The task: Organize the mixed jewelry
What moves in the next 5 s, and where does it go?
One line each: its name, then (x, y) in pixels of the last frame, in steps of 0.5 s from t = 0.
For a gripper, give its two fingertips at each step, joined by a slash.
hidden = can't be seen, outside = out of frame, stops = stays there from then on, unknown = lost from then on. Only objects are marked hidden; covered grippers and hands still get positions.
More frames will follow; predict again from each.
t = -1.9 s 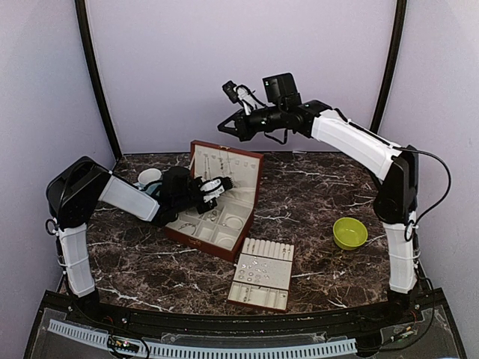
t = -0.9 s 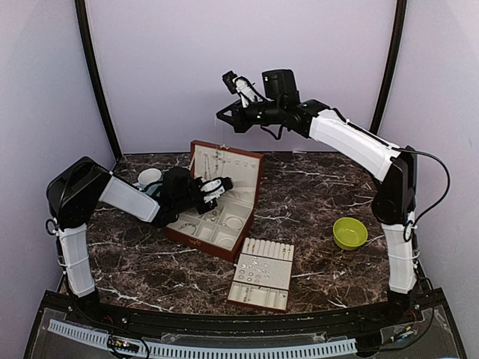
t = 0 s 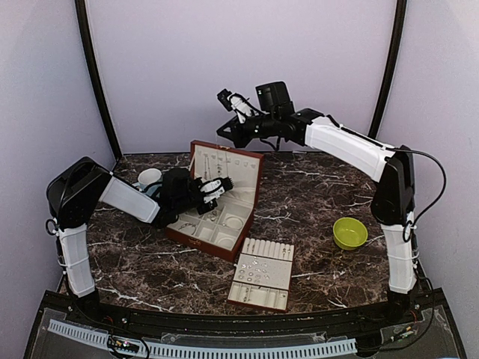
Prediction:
thin chain necklace: (222, 158) (220, 169) (220, 172) (220, 174) (220, 176) (220, 177) (219, 176) (218, 174) stops
robot's left gripper: (222, 189)/(223, 190) (222, 189)/(223, 190) (222, 190)/(222, 191) (222, 190)/(222, 191) (222, 190)/(222, 191) (222, 190)/(222, 191) (222, 190)/(222, 191) (222, 190)/(222, 191) (222, 190)/(223, 191) (222, 182)/(224, 187) (196, 160)/(207, 172)
robot's right gripper: (218, 133)/(218, 133) (213, 147)/(213, 147) (215, 147)/(216, 147) (216, 151)/(216, 151) (218, 155)/(218, 154) (219, 154)/(219, 154) (218, 155)/(219, 153) (211, 158)/(217, 151) (217, 131)/(228, 123) (217, 134)/(231, 124) (218, 149)/(235, 134)

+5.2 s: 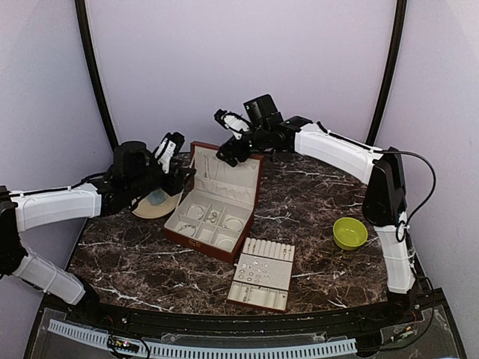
robot's left gripper: (182, 163)/(195, 171) (175, 185)/(187, 188) (172, 202)/(182, 204) (173, 215)/(179, 216) (177, 216)/(179, 217) stops
robot's right gripper: (217, 157)/(235, 140) (217, 158)/(232, 144) (216, 158)/(234, 141) (219, 159)/(237, 141) (219, 160)/(238, 142) (223, 160)/(241, 142) (226, 162)/(244, 144) (228, 162)/(243, 147) stops

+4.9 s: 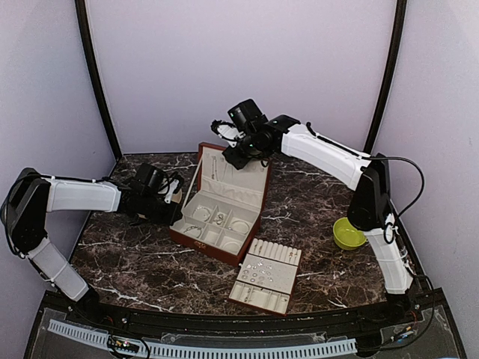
cream jewelry insert tray: (266, 276) (266, 276) (266, 276) (266, 276) (266, 276) (266, 276) (266, 276) (276, 272) (282, 268) (255, 248) (232, 231)
robot's left gripper: (180, 216)/(182, 217) (180, 216)/(182, 216) (175, 199)/(184, 203) (154, 157)/(172, 161) (139, 145)/(158, 148) (137, 143)/(156, 146) (137, 143)/(157, 146) (137, 143)/(157, 146) (148, 149)/(166, 155) (166, 165)/(181, 170) (185, 189)/(193, 192)
robot's right gripper: (229, 160)/(240, 149) (230, 154)/(247, 139) (237, 140)/(256, 125) (286, 201)/(307, 201) (278, 281)/(295, 285) (284, 303)/(295, 305) (285, 304)/(292, 305) (297, 298)/(299, 298) (320, 281)/(321, 280) (296, 253)/(297, 252) (270, 225)/(271, 224)

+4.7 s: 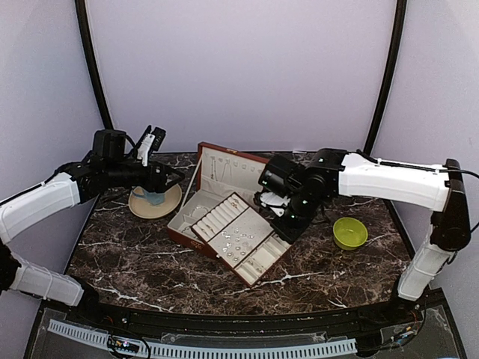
cream jewelry insert tray: (241, 239) (228, 227) (221, 219) (216, 212) (215, 215) (214, 218) (213, 219) (213, 220) (213, 220) (211, 221) (210, 223)
robot's left gripper: (173, 171)/(184, 176) (186, 196)/(195, 198) (180, 193)/(191, 195) (179, 193)/(189, 195) (179, 203)/(188, 204) (180, 204)/(188, 206) (180, 204)/(188, 205) (178, 202)/(187, 204) stops
robot's right gripper: (283, 237)/(284, 236) (265, 219)/(265, 218) (255, 201)/(256, 200) (252, 202)/(252, 202) (250, 207)/(250, 206) (248, 209)/(249, 208) (245, 209)/(245, 208) (239, 210)/(244, 203) (243, 210)/(245, 208) (240, 215)/(242, 212) (238, 208)/(243, 202)

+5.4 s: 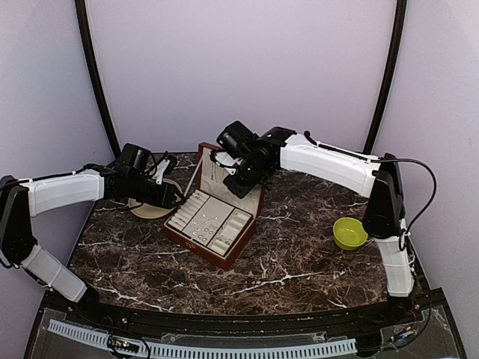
red-brown jewelry box: (217, 208) (217, 208) (217, 208) (216, 209) (216, 209) (216, 209) (216, 209) (216, 209) (213, 214) (210, 224) (208, 229)
robot's left gripper: (176, 199)/(185, 200) (175, 199)/(185, 200) (170, 209)/(180, 209) (160, 231)/(171, 229) (157, 212)/(169, 210) (148, 191)/(165, 191) (127, 160)/(146, 159) (125, 161)/(143, 160) (125, 160)/(143, 159) (130, 161)/(145, 161) (164, 191)/(173, 190)
robot's right gripper: (233, 191)/(240, 184) (222, 202)/(233, 192) (213, 213)/(226, 204) (212, 216)/(224, 208) (211, 212)/(225, 201) (211, 189)/(228, 177) (253, 154)/(274, 149) (243, 174)/(260, 170) (229, 190)/(242, 184) (219, 210)/(230, 205) (208, 228)/(219, 222)

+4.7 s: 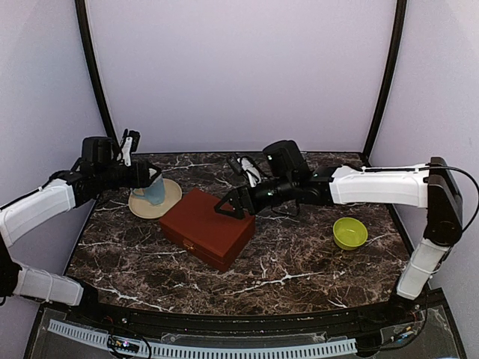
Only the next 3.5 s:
robot's left gripper: (147, 171)/(160, 171) (172, 202)/(179, 201) (176, 209)/(182, 208) (177, 211)/(182, 209) (175, 184)/(188, 184) (145, 165)/(160, 164) (93, 190)/(109, 183) (97, 192)/(115, 189)
robot's right gripper: (215, 210)/(230, 203) (207, 241)/(213, 237) (206, 242)/(212, 238) (206, 243)/(211, 240) (199, 225)/(219, 213) (255, 172)/(277, 171) (356, 165)/(377, 172) (370, 187)/(394, 193)

